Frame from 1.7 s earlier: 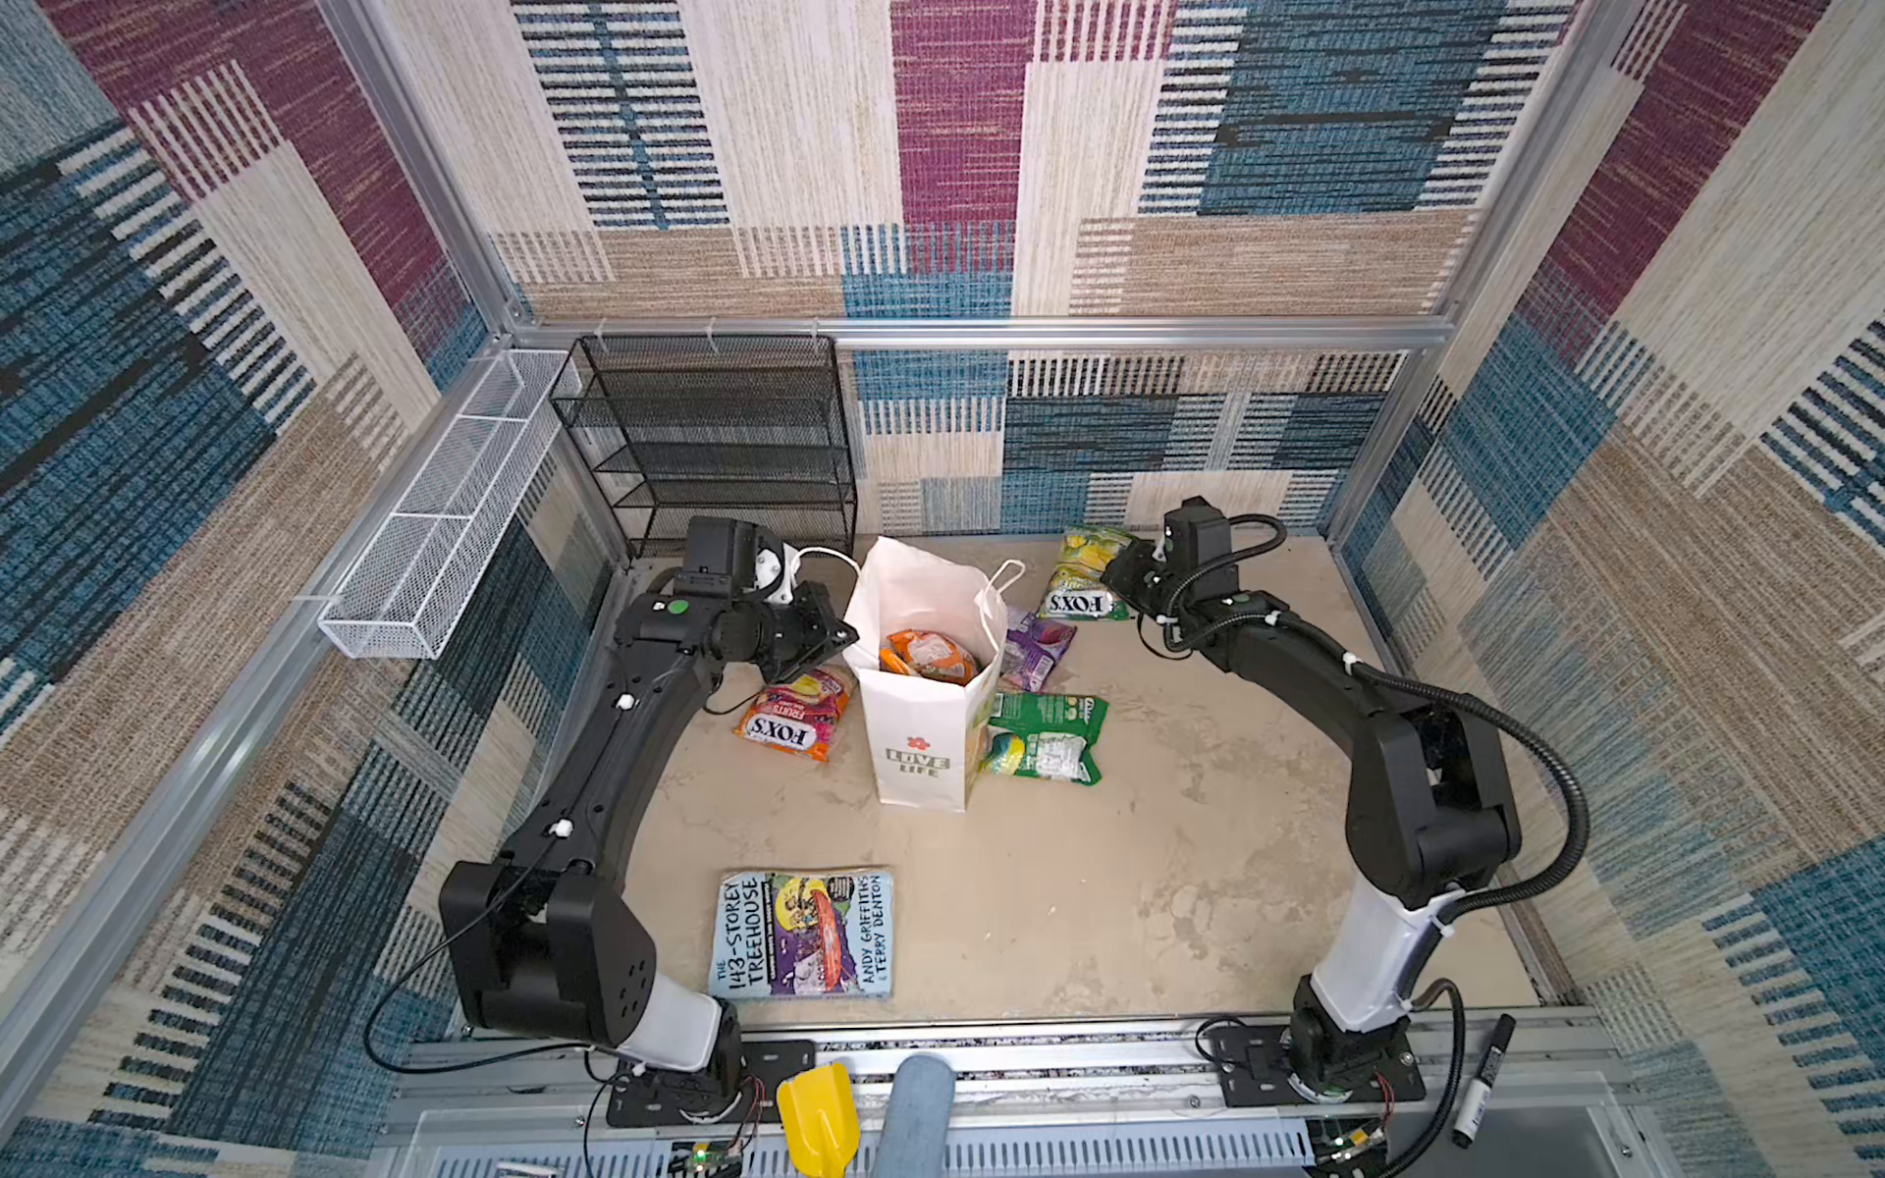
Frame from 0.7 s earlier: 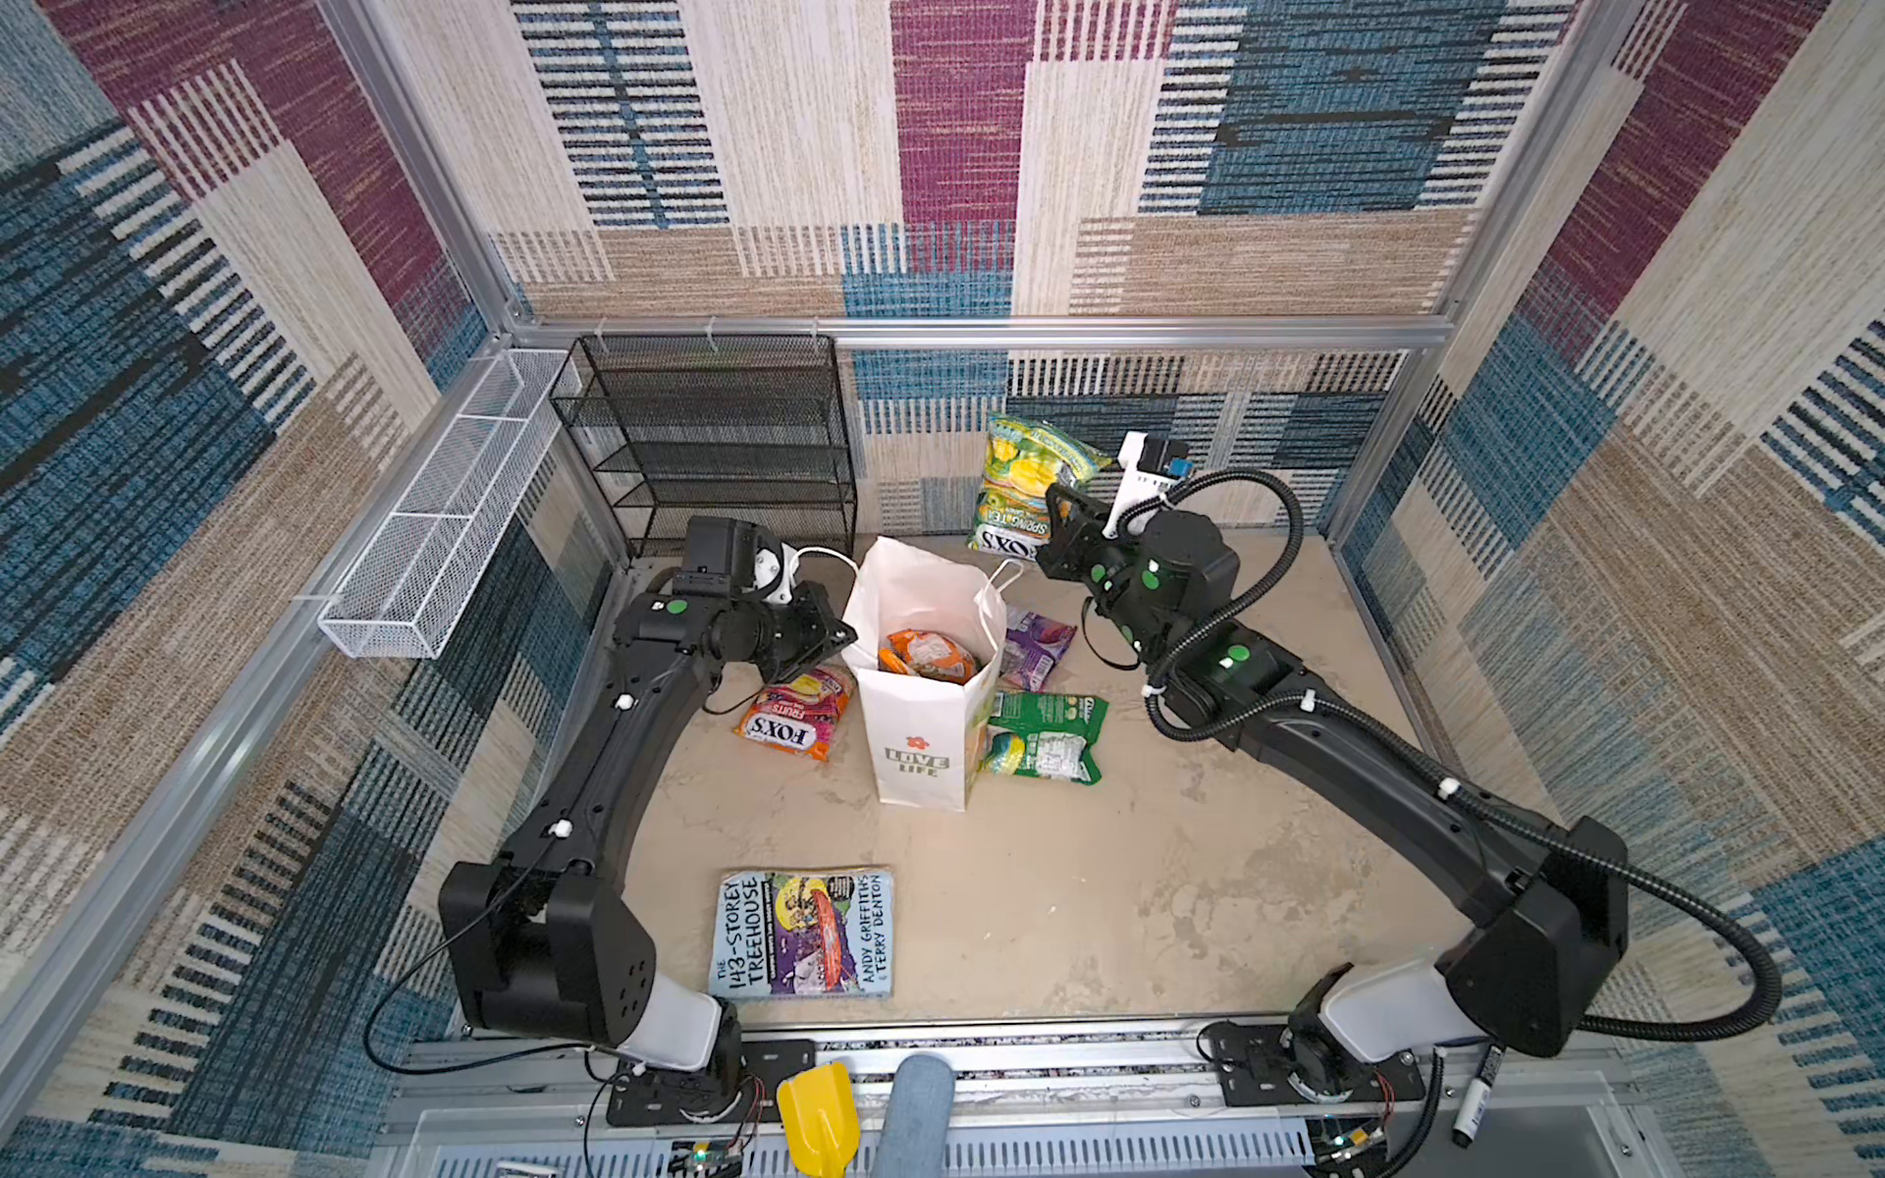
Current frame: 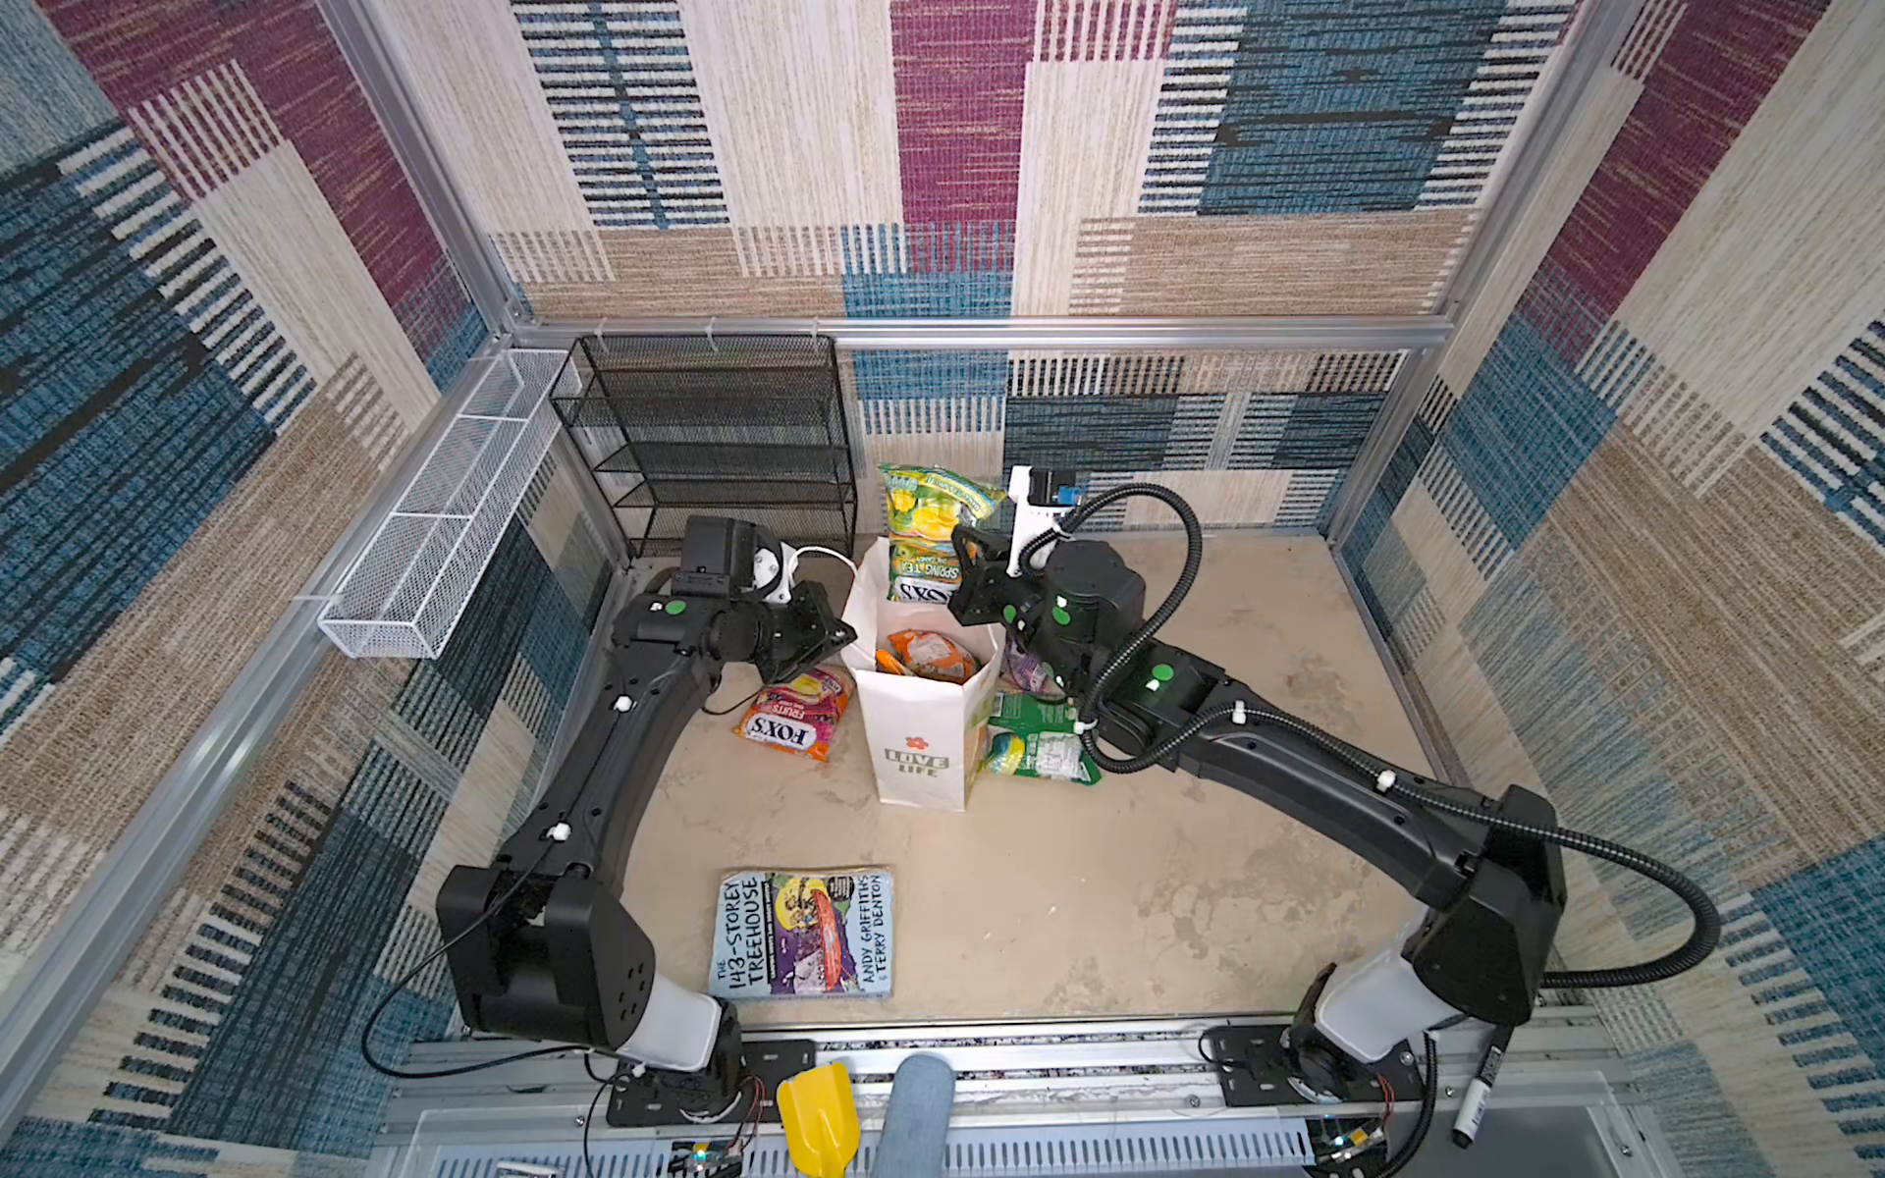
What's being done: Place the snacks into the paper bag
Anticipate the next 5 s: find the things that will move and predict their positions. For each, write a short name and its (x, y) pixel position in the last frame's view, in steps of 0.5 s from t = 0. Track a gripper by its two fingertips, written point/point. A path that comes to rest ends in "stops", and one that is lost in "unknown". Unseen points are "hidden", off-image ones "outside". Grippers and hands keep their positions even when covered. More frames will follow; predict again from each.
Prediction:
white paper bag: (922, 674) (922, 674) (922, 674) (922, 674) (922, 674) (916, 672) (939, 663) (1025, 657) (1130, 654) (1068, 660) (1057, 663)
yellow-green Fox's candy packet: (937, 533) (935, 600) (935, 643) (934, 639) (931, 636) (922, 632) (947, 609) (1042, 602) (1159, 604) (1084, 621) (1062, 622)
green snack packet: (1043, 736) (1043, 736) (1043, 736) (1043, 736) (1043, 736) (1043, 736) (1045, 736) (1040, 735) (1031, 733) (952, 733) (917, 735)
purple snack packet: (1028, 651) (1028, 651) (1028, 651) (1028, 651) (1028, 651) (1028, 651) (1028, 651) (1018, 647) (1005, 642) (977, 632) (961, 627)
robot's left gripper: (852, 636)/(853, 634) (850, 637)/(851, 636) (850, 637)/(851, 636) (850, 637)/(852, 636) (850, 638)/(852, 636) (849, 634)/(851, 633) (861, 588)/(862, 587) (1044, 579)/(1046, 578) (1078, 571)/(1080, 570) (967, 605)/(970, 604) (1008, 604)/(1010, 603)
robot's right gripper: (959, 528)/(960, 528) (945, 555)/(957, 555) (923, 542)/(973, 543) (985, 485)/(1067, 493) (947, 603)/(991, 606) (951, 582)/(953, 582) (994, 516)/(996, 516) (1186, 505)/(1188, 505) (1192, 529)/(1194, 530) (1103, 545)/(1104, 545) (1113, 521)/(1114, 522)

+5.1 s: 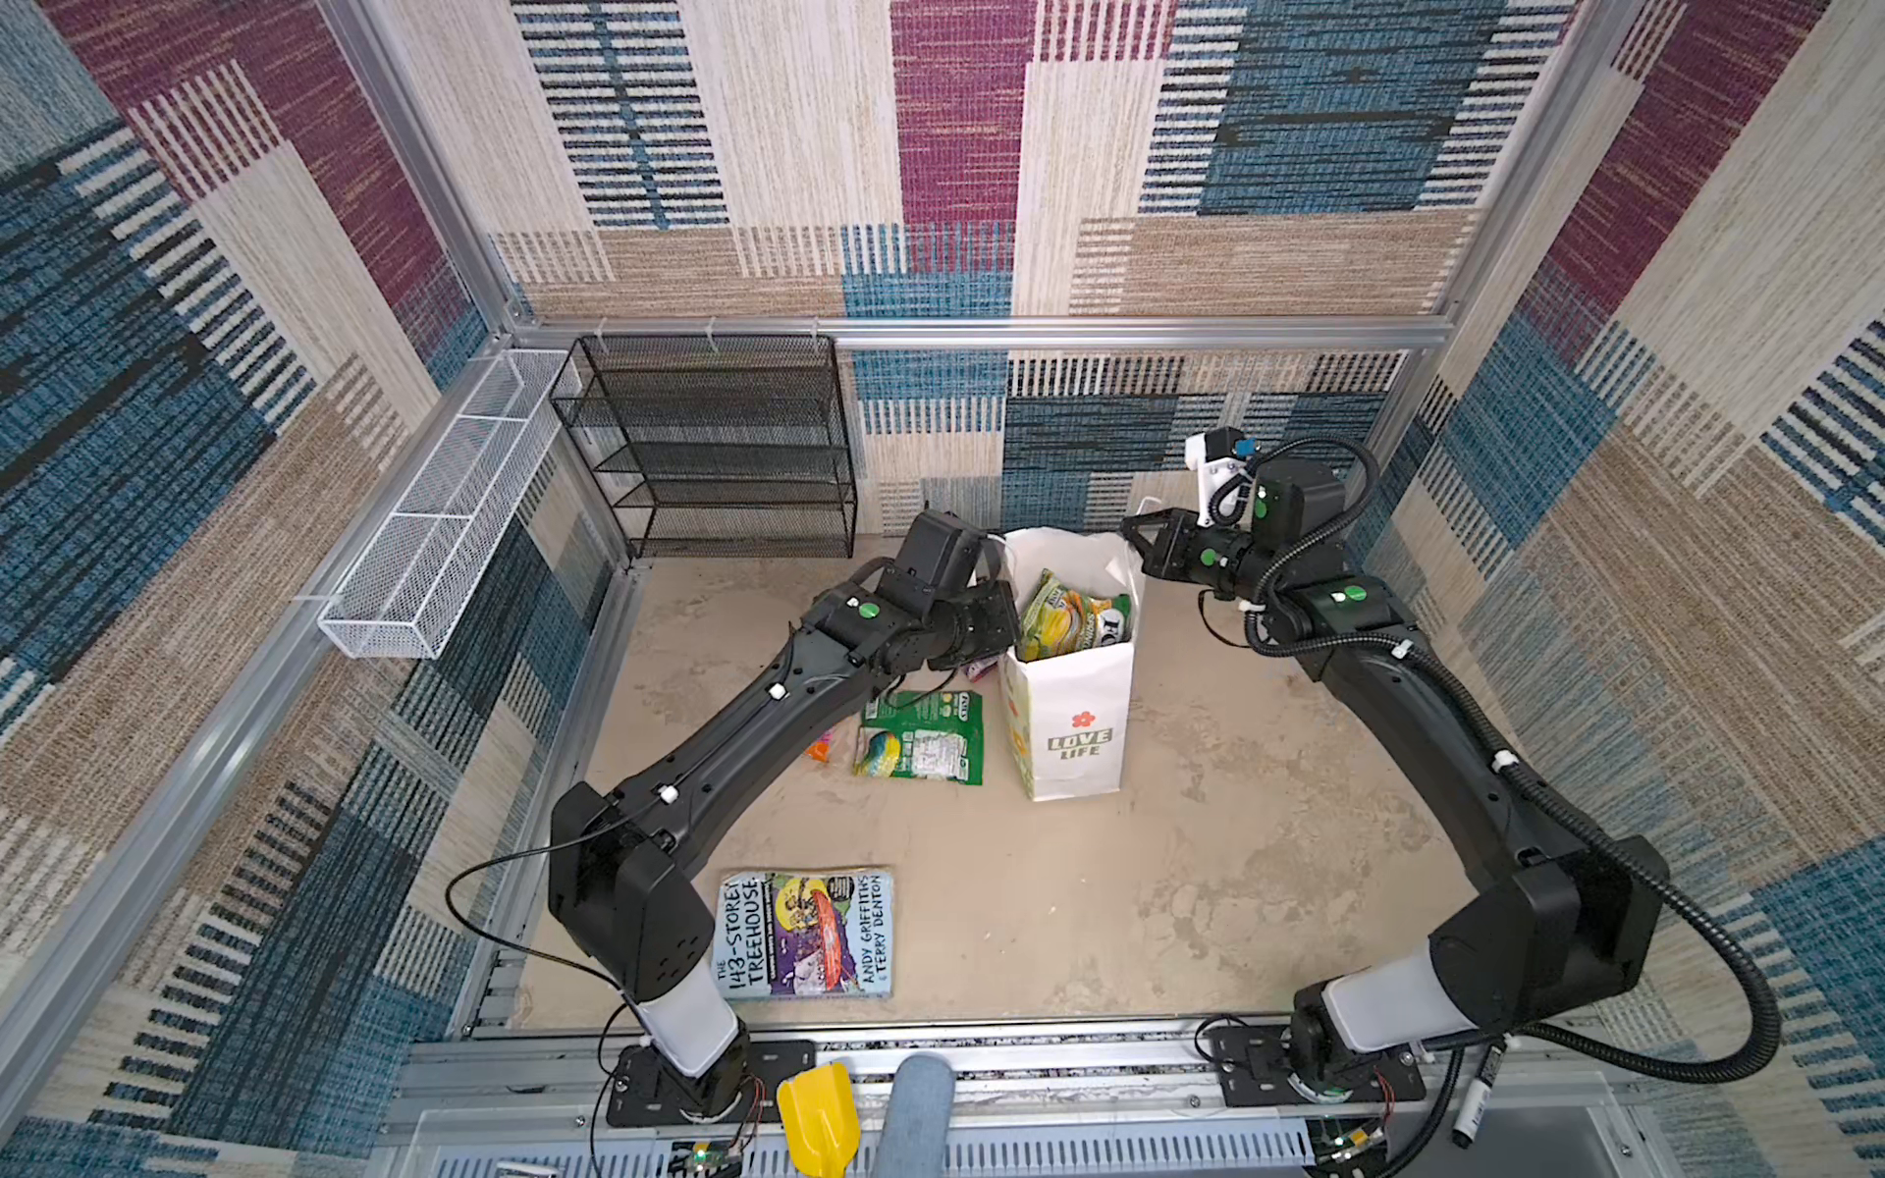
robot's left gripper: (1010, 625)/(1013, 624) (1031, 631)/(1033, 630) (1035, 635)/(1037, 634) (1029, 633)/(1035, 631) (1010, 638)/(1043, 628) (956, 647)/(1015, 643) (855, 726)/(921, 731) (819, 759)/(889, 768) (799, 773)/(870, 783) (788, 773)/(867, 781) (752, 769)/(826, 736)
robot's right gripper: (1123, 523)/(1124, 524) (1141, 521)/(1205, 538) (1147, 615)/(1220, 632) (1154, 632)/(1196, 645) (1157, 637)/(1184, 646) (1152, 628)/(1155, 629) (1137, 603)/(1173, 622) (1122, 610)/(1183, 643) (1155, 623)/(1165, 628) stops

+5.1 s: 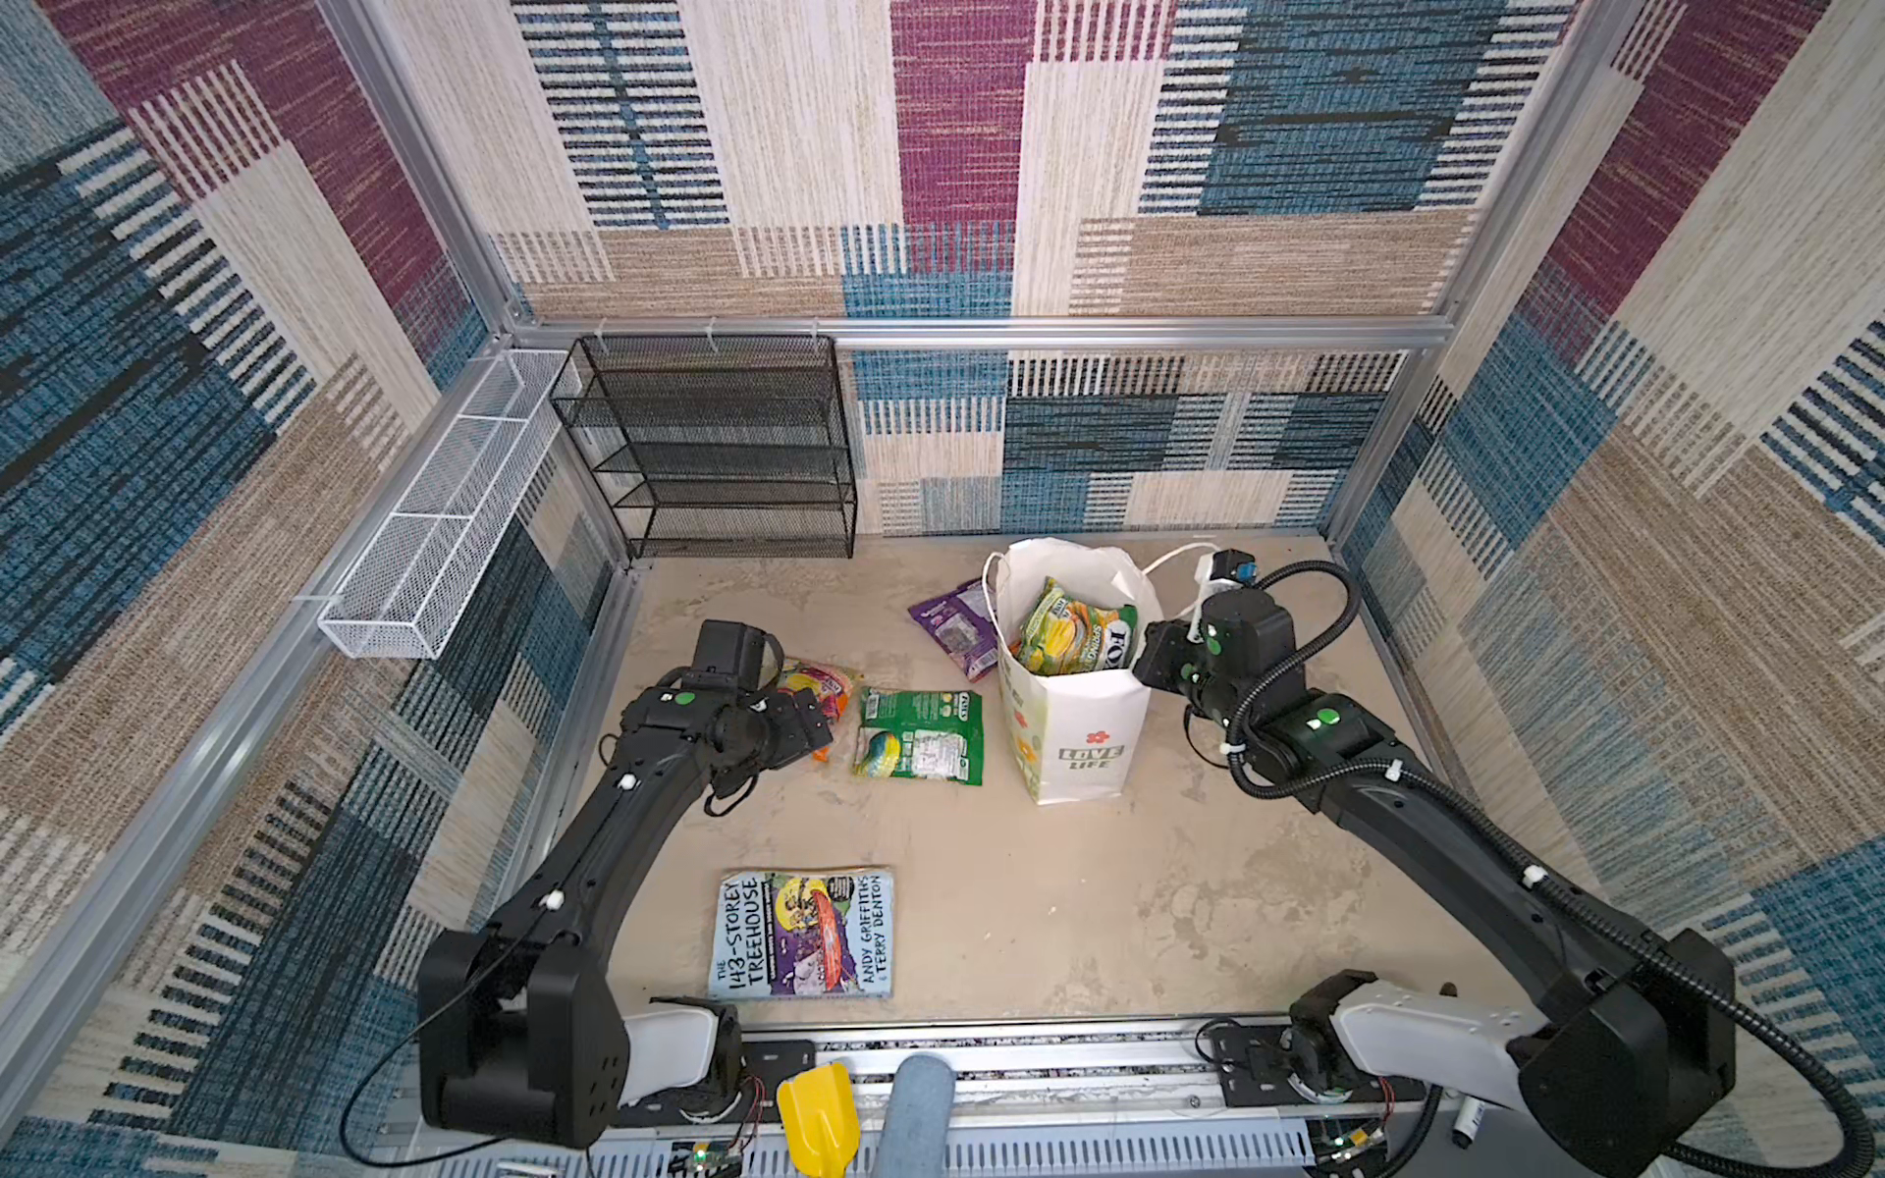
red-orange Fox's candy packet: (801, 704) (802, 703) (806, 702) (804, 710) (810, 644) (897, 552) (1030, 569) (1040, 602) (1061, 630) (1086, 641) (1084, 639)
robot's left gripper: (753, 766)/(821, 730) (770, 765)/(814, 724) (796, 743)/(813, 724) (801, 727)/(804, 722) (799, 664)/(804, 659) (898, 570)/(905, 567) (1025, 595)/(1033, 596) (1033, 625)/(1041, 626) (1058, 634)/(1066, 635) (1084, 628)/(1091, 627) (1085, 649)/(1092, 649)

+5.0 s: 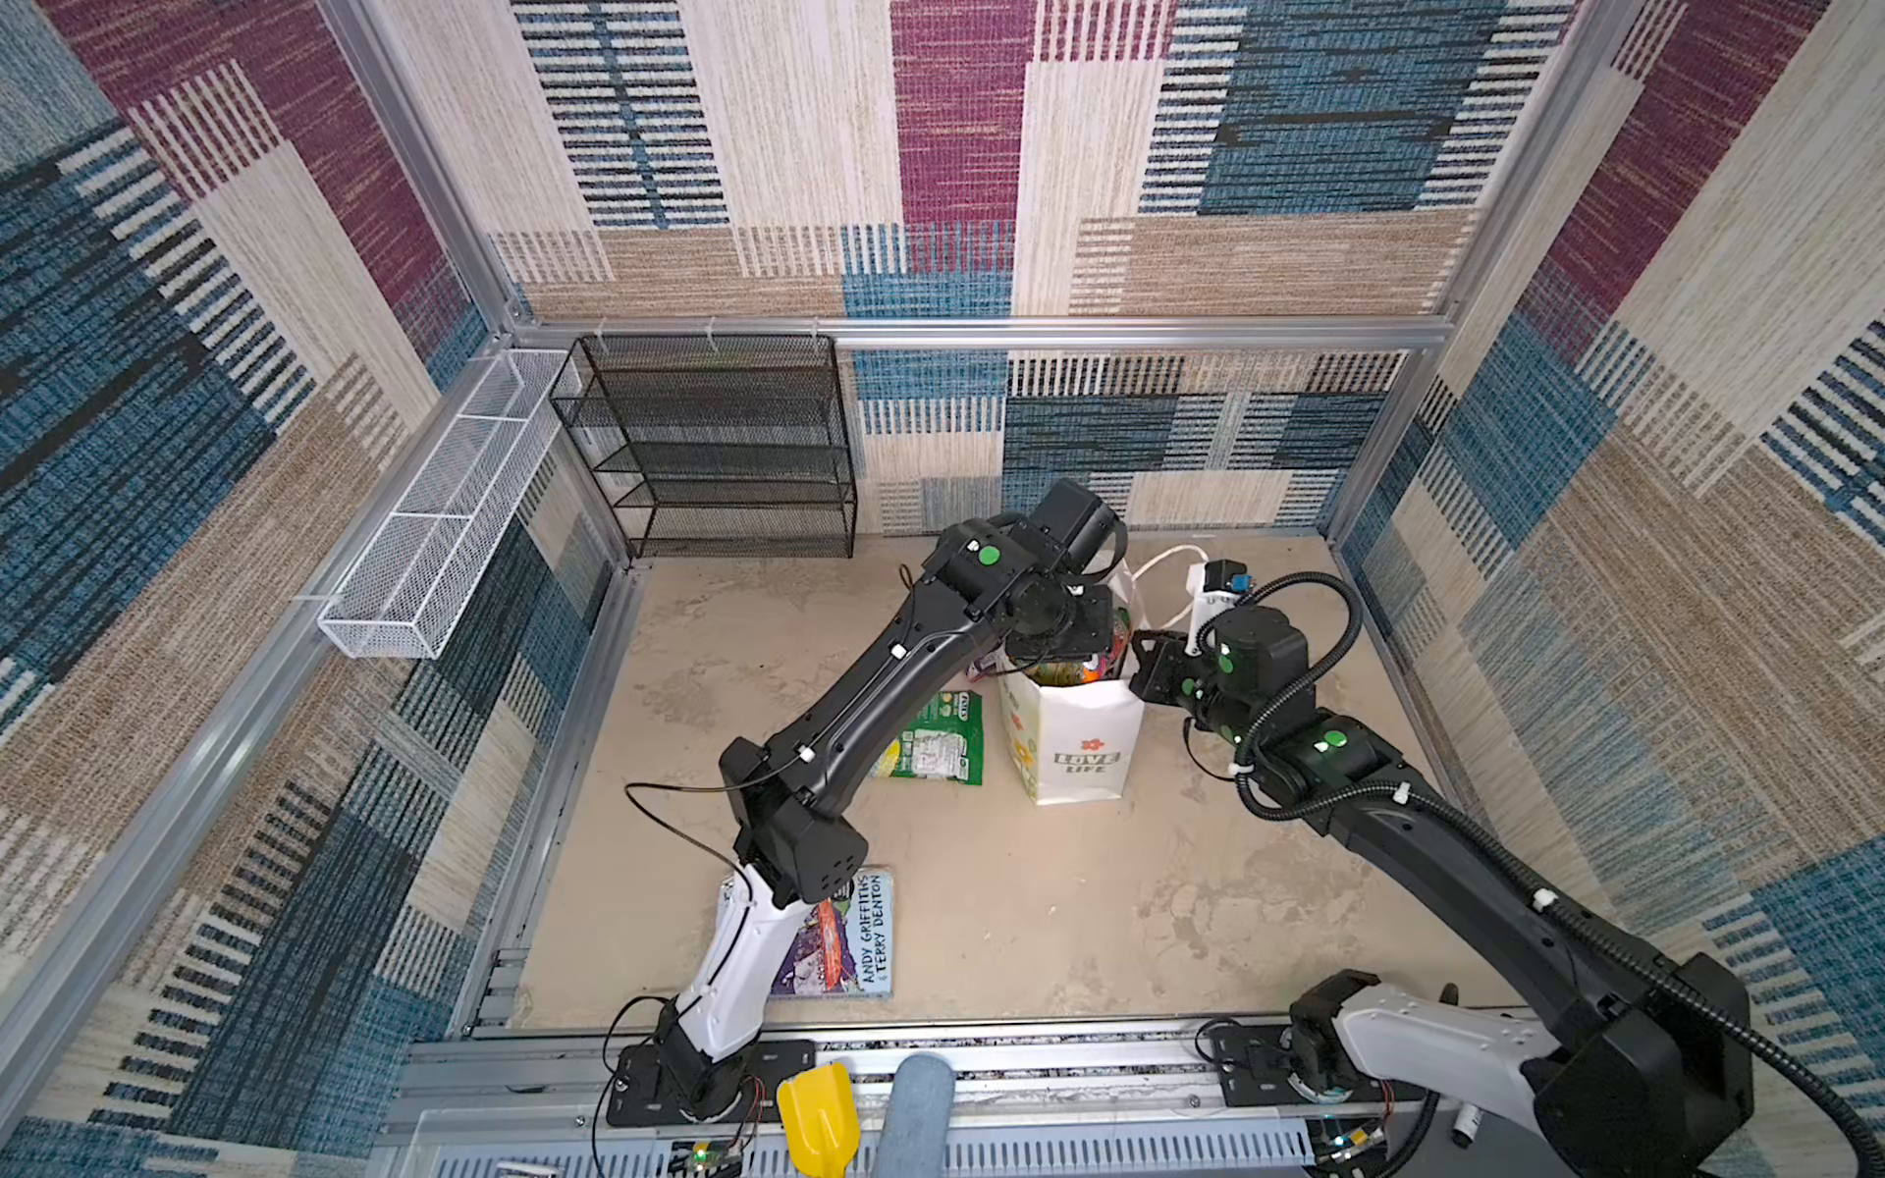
robot's left gripper: (1087, 647)/(1095, 647) (1082, 651)/(1115, 651) (1073, 641)/(1109, 645) (1058, 639)/(1089, 640) (1059, 627)/(1094, 627) (958, 625)/(1030, 626) (819, 731)/(898, 708) (841, 759)/(911, 736) (857, 757)/(918, 741) (870, 767)/(904, 758) (883, 769)/(894, 764)

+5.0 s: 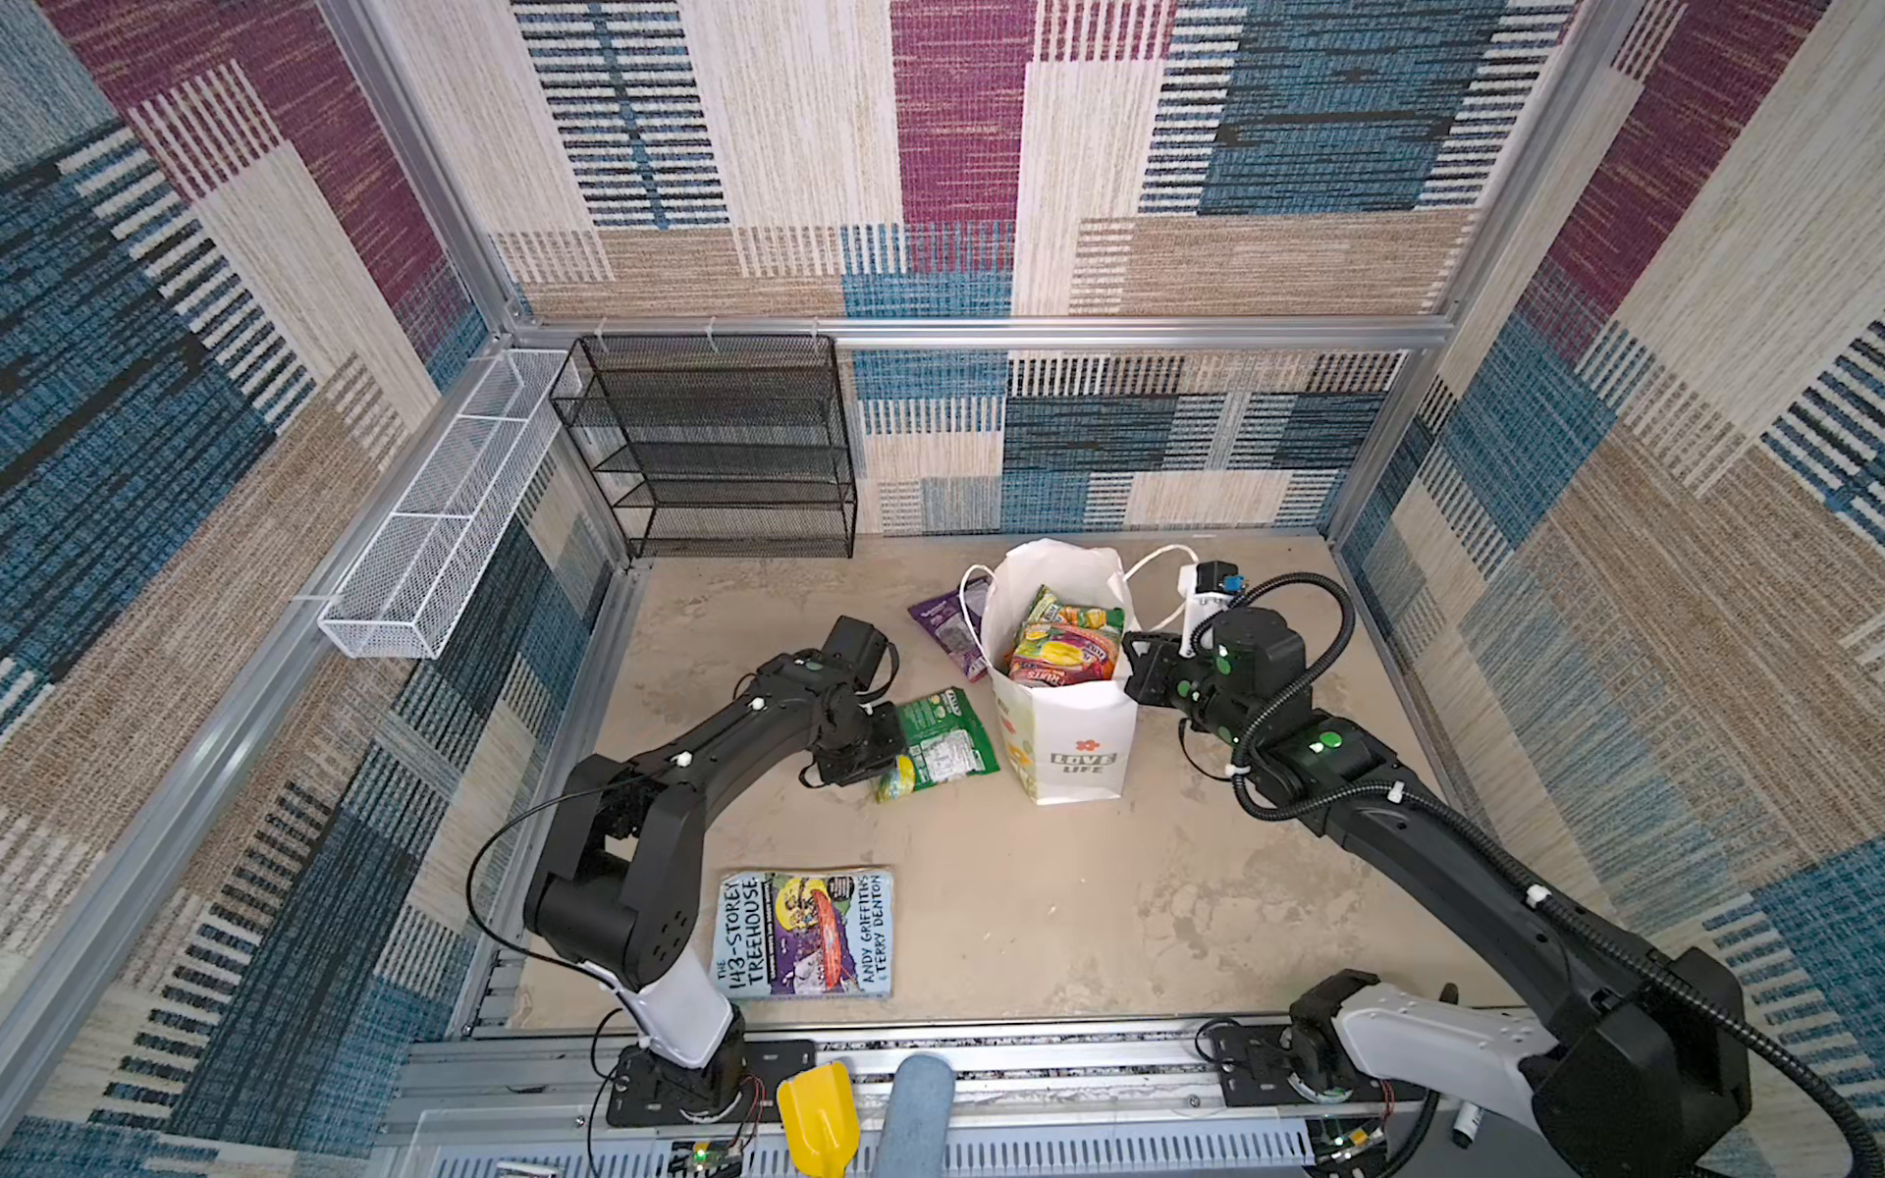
green snack packet: (931, 742) (931, 742) (931, 742) (923, 740) (915, 746) (903, 740) (890, 708) (895, 629) (926, 565) (1033, 561) (1053, 594)
robot's left gripper: (883, 769)/(894, 765) (858, 772)/(904, 756) (865, 778)/(903, 764) (881, 775)/(895, 770) (888, 773)/(897, 769) (868, 762)/(877, 757) (853, 731)/(862, 725) (840, 662)/(850, 656) (872, 577)/(882, 572) (991, 571)/(1002, 569) (1025, 603)/(1037, 603)

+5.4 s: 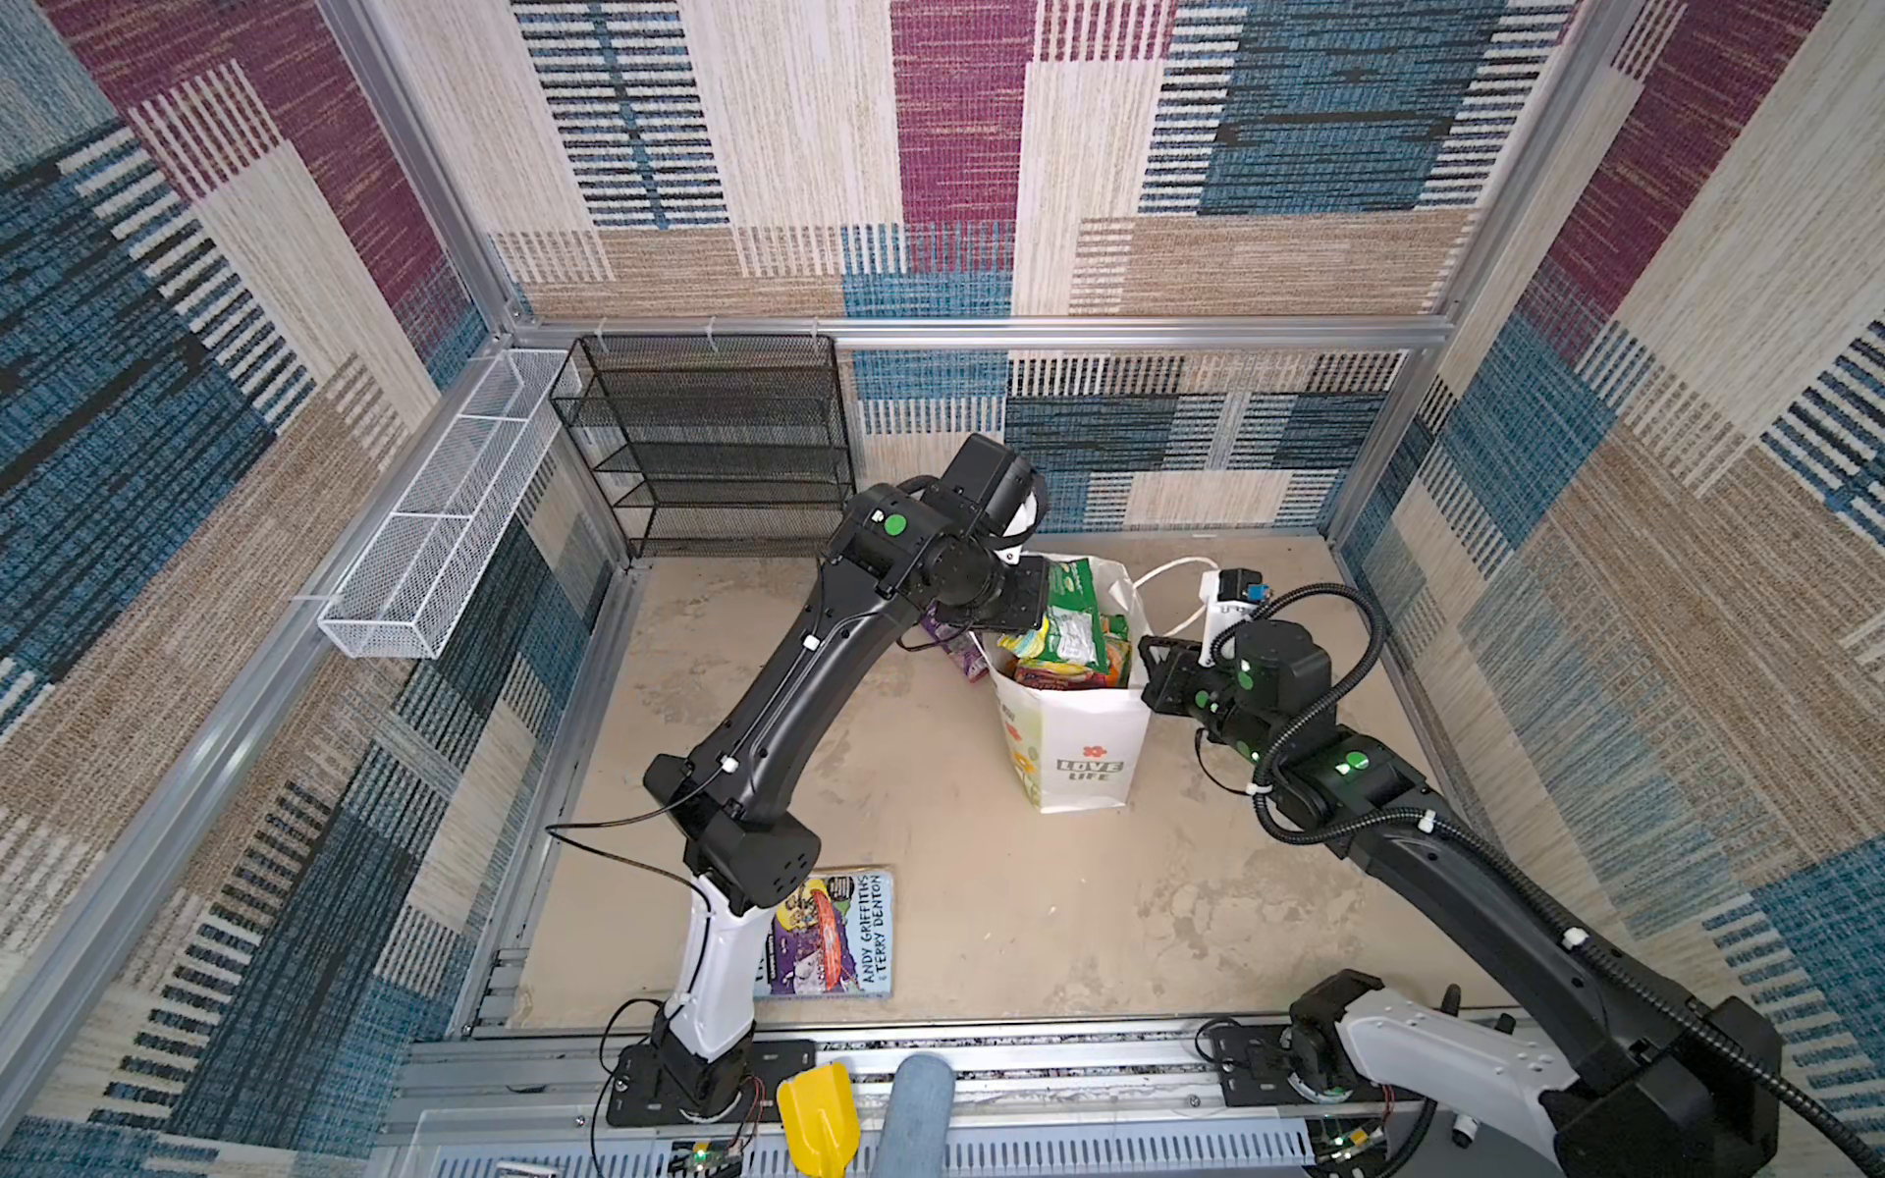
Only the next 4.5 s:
robot's left gripper: (1027, 616)/(1038, 617) (1043, 627)/(1054, 629) (1059, 634)/(1070, 636) (1022, 619)/(1062, 624) (1049, 623)/(1081, 629) (1052, 641)/(1082, 647) (1053, 576)/(1100, 577) (883, 644)/(957, 623) (901, 686)/(954, 652) (914, 643)/(964, 617)

